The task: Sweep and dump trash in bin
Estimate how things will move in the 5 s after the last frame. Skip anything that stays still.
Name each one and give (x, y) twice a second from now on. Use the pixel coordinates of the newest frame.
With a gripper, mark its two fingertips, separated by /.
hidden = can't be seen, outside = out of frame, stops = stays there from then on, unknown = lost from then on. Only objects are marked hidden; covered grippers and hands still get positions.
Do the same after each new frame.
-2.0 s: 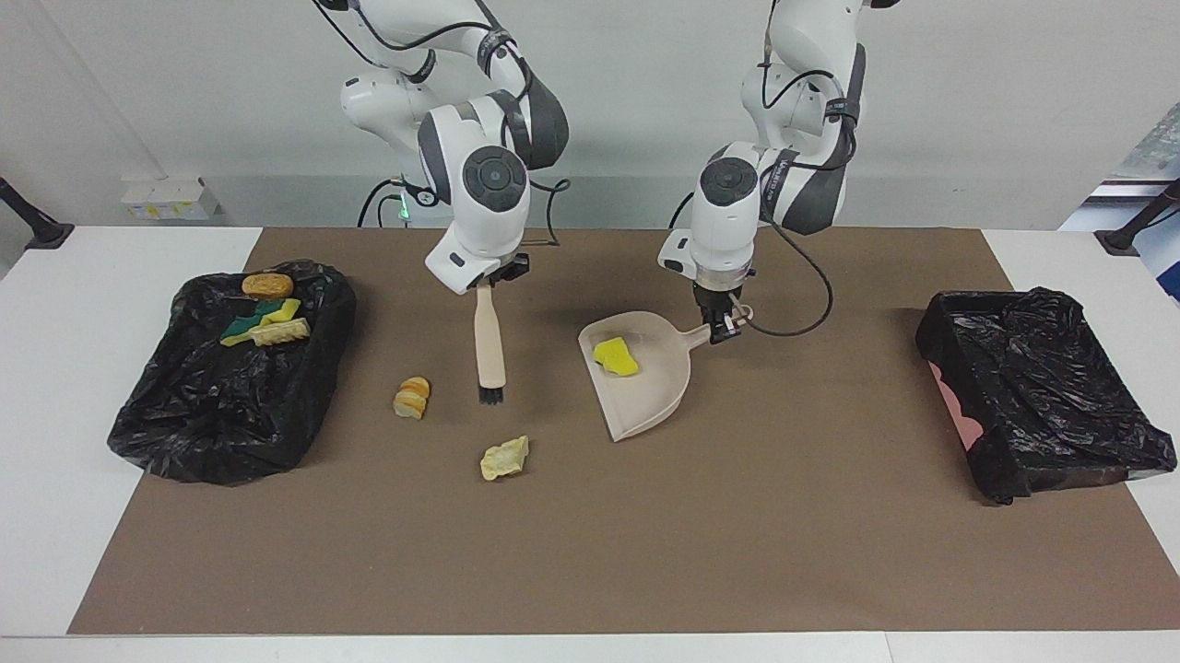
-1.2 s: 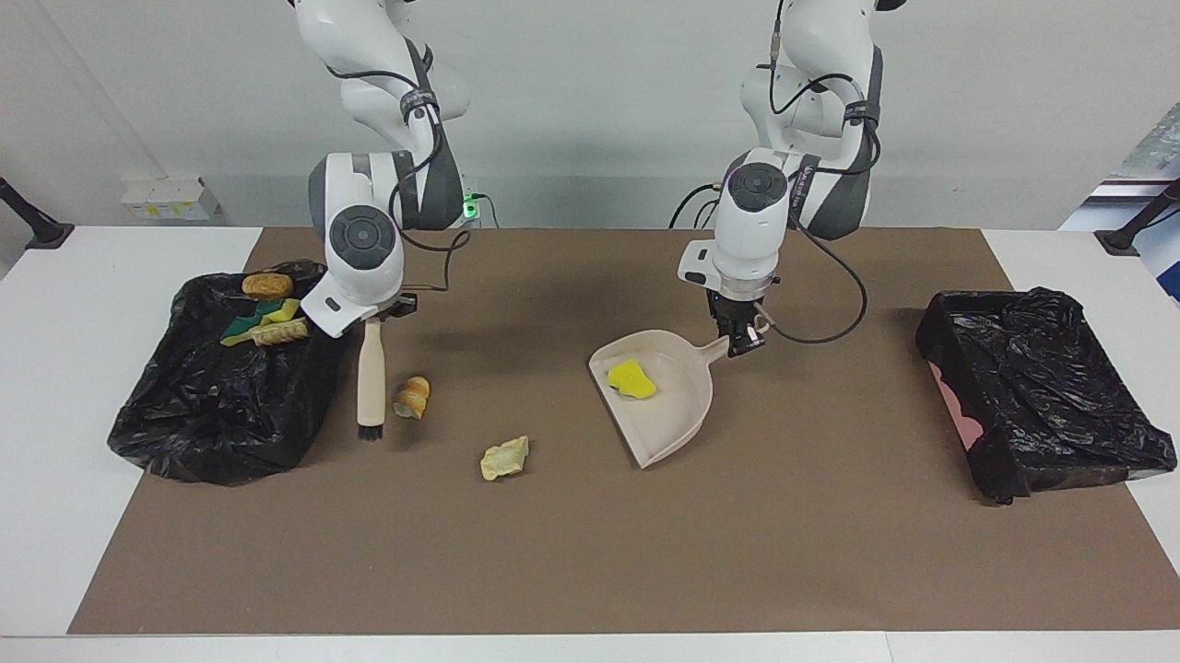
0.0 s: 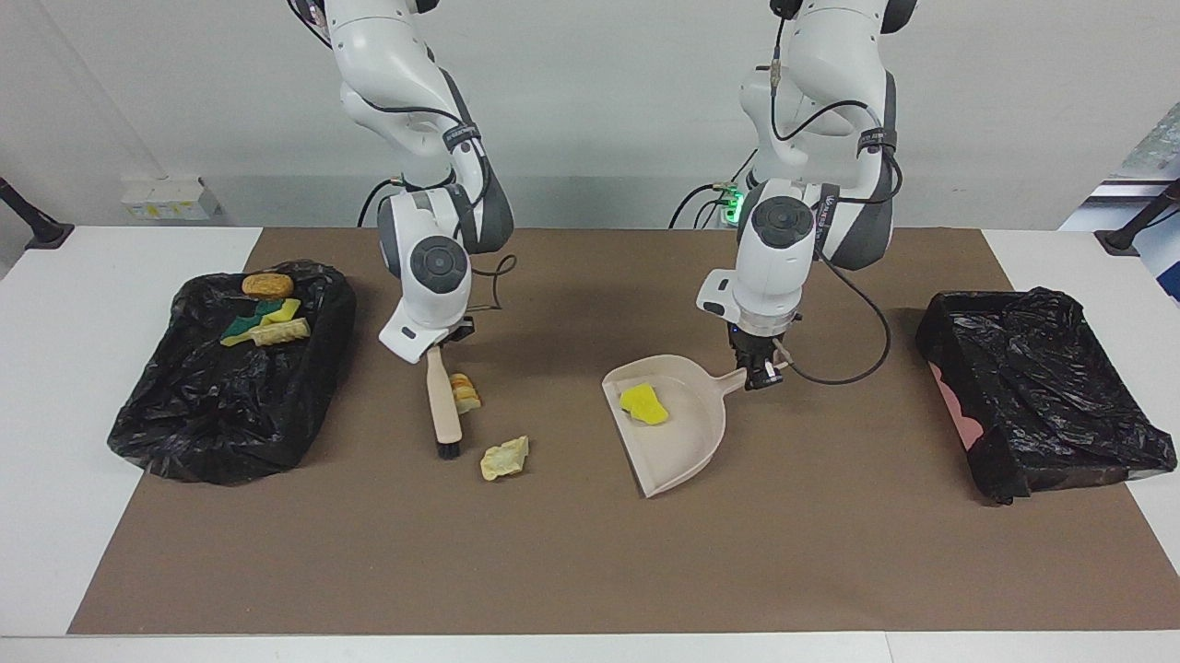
beige hand brush: (442, 398) (519, 380) (565, 369) (535, 380) (483, 411) (478, 430) (559, 407) (595, 387) (565, 385) (574, 370) (617, 315)
beige dustpan: (671, 418) (663, 402) (656, 382) (655, 376) (662, 384) (666, 389) (668, 391) (673, 394) (696, 390) (805, 372) (968, 337)
yellow and green sponge: (643, 403) (636, 389) (657, 379) (677, 377) (684, 382) (688, 385) (691, 387) (697, 389) (720, 387) (831, 370) (996, 332)
golden croissant piece: (463, 392) (539, 378) (607, 365) (632, 362) (638, 371) (642, 376) (642, 376) (648, 376) (673, 370) (773, 350) (925, 316)
pale yellow crumpled scrap: (503, 457) (503, 457) (503, 457) (504, 457) (505, 457) (519, 453) (596, 419) (660, 395) (690, 390) (797, 374) (959, 335)
robot's left gripper: (742, 373)/(750, 387) (737, 367)/(744, 381) (724, 346)/(731, 359) (729, 342)/(736, 355) (735, 345)/(743, 358) (735, 346)/(743, 359) (737, 348)/(746, 360) (739, 348)/(748, 360) (765, 354)/(773, 367) (889, 330)/(899, 343) (1048, 283)/(1064, 295)
robot's right gripper: (424, 346)/(438, 344) (489, 333)/(502, 331) (558, 317)/(571, 314) (500, 324)/(514, 321) (430, 350)/(445, 347) (445, 379)/(459, 375) (530, 363)/(542, 358) (580, 339)/(591, 331) (529, 341)/(541, 334) (552, 318)/(566, 314) (600, 265)/(612, 264)

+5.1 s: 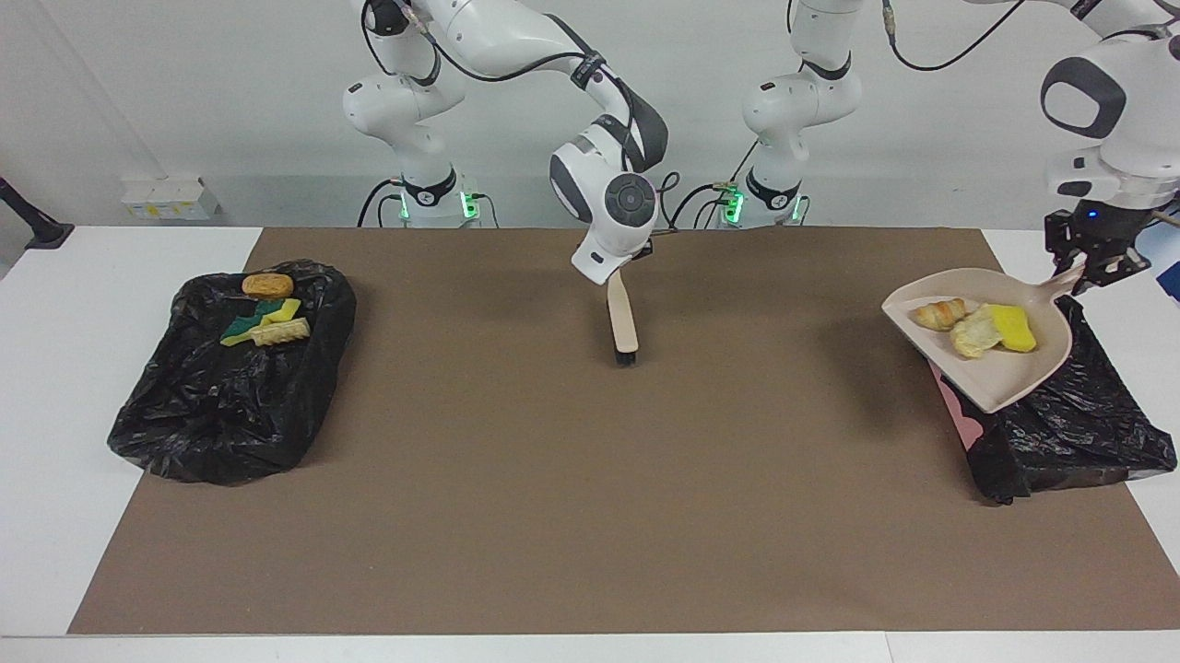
beige hand brush: (621, 309) (635, 298) (636, 293) stops
beige dustpan: (985, 333) (1105, 315) (1163, 304) (1175, 277) (1144, 272) (1033, 303) (984, 332) (780, 437) (699, 467) (668, 463) (663, 460)
yellow and green sponge: (1012, 328) (1134, 301) (1150, 305) (1095, 344) (1068, 363) stops
golden croissant piece: (940, 313) (1047, 298) (1058, 310) (1030, 352) (1016, 372) stops
pale yellow crumpled scrap: (975, 331) (1089, 312) (1066, 348) (1036, 339) (1021, 333) stops
robot's left gripper: (1063, 278)/(1080, 290) outside outside outside outside (1115, 215)/(1136, 228) (946, 275)/(968, 283) (774, 345)/(794, 349) (678, 381)/(697, 382) (650, 384)/(667, 384) (647, 381)/(668, 381)
robot's right gripper: (604, 262)/(617, 261) (621, 256)/(636, 255) (606, 253)/(651, 252) (563, 266)/(614, 260) (492, 303)/(546, 287) (413, 321)/(473, 308) (362, 323)/(427, 313) (335, 312)/(400, 305) (336, 305)/(401, 298) (315, 275)/(381, 272) (300, 275)/(365, 273)

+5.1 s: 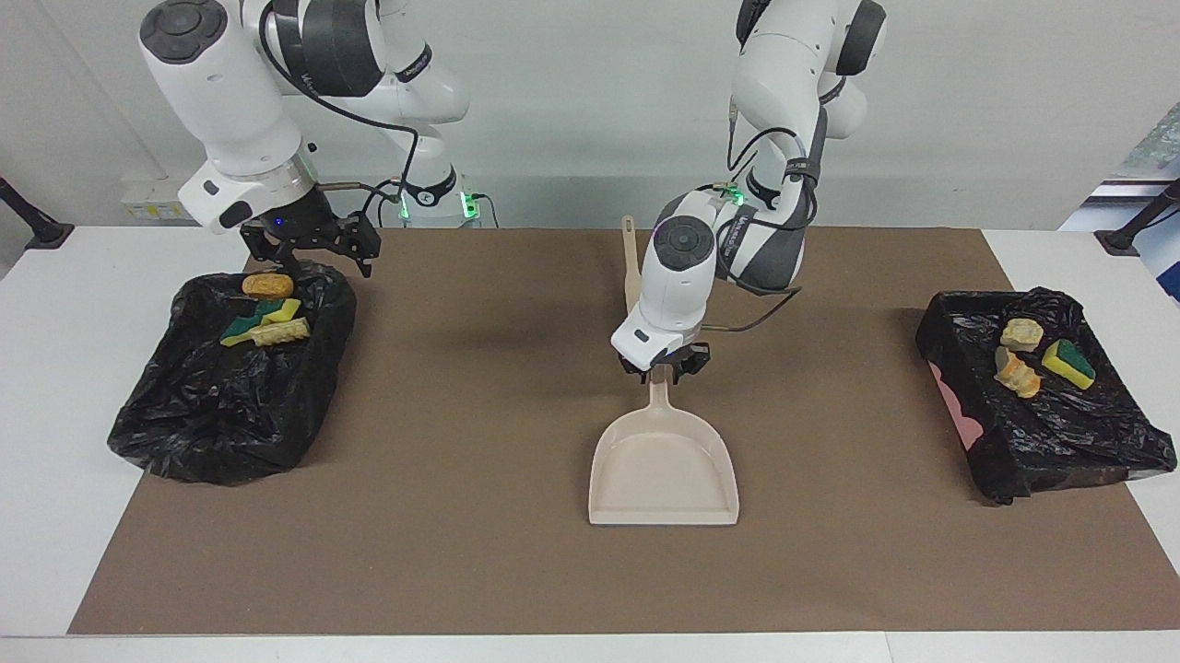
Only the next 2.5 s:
robot's left gripper: (645, 380)/(673, 380) (700, 355)/(758, 355) (857, 289)/(924, 293) (936, 216)/(1006, 221) (931, 210)/(1001, 215) (930, 206)/(1000, 212)

